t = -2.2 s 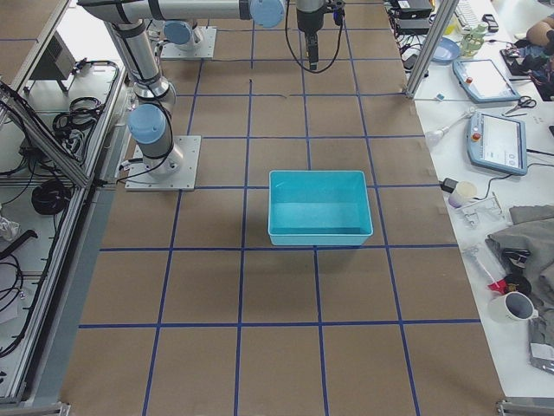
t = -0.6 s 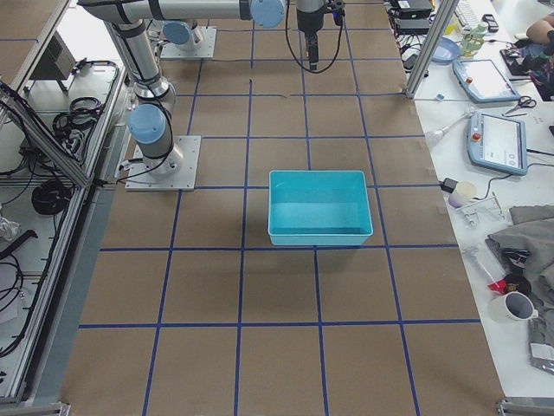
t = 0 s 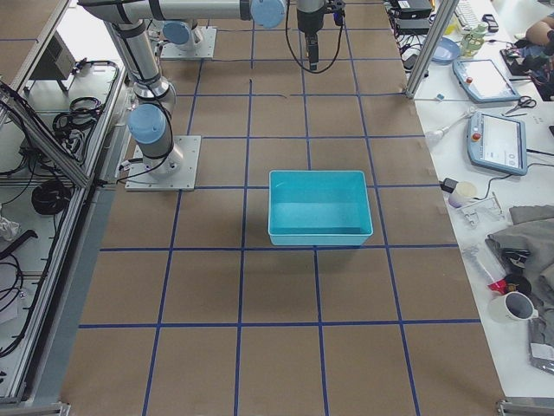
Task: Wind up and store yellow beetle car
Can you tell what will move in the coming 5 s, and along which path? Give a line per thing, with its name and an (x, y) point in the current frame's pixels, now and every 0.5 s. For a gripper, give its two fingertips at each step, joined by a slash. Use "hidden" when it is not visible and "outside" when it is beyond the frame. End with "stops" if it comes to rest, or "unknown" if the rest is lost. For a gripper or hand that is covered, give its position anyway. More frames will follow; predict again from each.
robot's left gripper: outside outside outside outside outside (315, 2)/(305, 12) (313, 27)/(297, 34) (312, 34)/(294, 35) (314, 38)/(297, 38) (314, 41)/(297, 41) (312, 43)/(297, 43)

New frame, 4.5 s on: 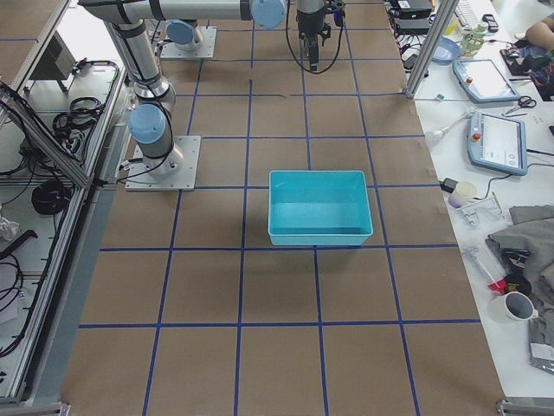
robot's left gripper: (314, 41)/(297, 41) (312, 43)/(297, 43) (311, 43)/(297, 43) (307, 43)/(299, 43) (307, 37)/(299, 37) (306, 31)/(298, 31) (305, 30)/(297, 30) (304, 27)/(296, 27) (302, 23)/(294, 23) (302, 21)/(292, 21) (306, 18)/(289, 17)

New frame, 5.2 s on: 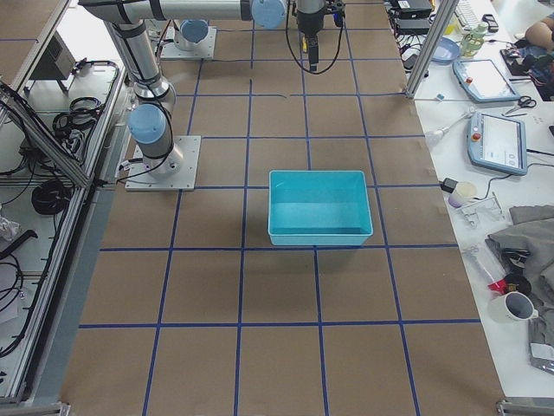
yellow toy beetle car: (307, 44) (310, 70) (312, 87) (312, 89) (313, 91) (313, 91) (313, 91) (313, 91) (313, 91) (319, 90) (329, 88)
robot's left gripper: (306, 17)/(289, 17) (310, 15)/(293, 16) (311, 12)/(296, 18) (303, 6)/(292, 15) outside outside stops
robot's right gripper: (309, 53)/(312, 71) (309, 53)/(312, 71) (309, 53)/(312, 71) (308, 54)/(312, 73) (305, 64)/(319, 79) (304, 70)/(324, 78) (296, 76)/(316, 76) (296, 82)/(315, 81) (295, 87)/(312, 86) (301, 88)/(310, 87) (319, 86)/(329, 85)

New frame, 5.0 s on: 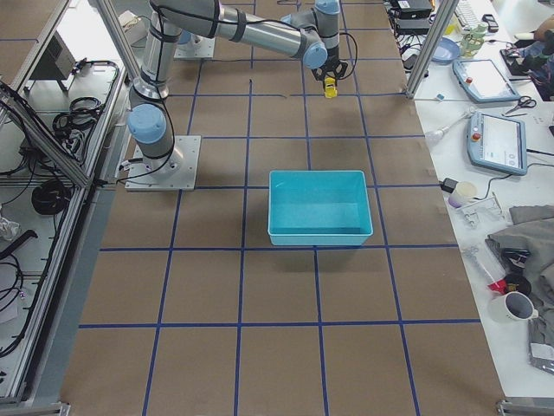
yellow toy beetle car: (330, 88) (340, 114) (340, 144) (333, 177) (323, 209) (318, 217) stops
robot's right gripper: (320, 86)/(330, 85) (335, 112)/(347, 114) (334, 156)/(346, 159) (322, 195)/(335, 197) (312, 211)/(324, 212) (306, 215)/(318, 216) (301, 204)/(327, 206) (306, 160)/(333, 168) (301, 89)/(325, 103) (295, 51)/(308, 68) (297, 45)/(304, 63)

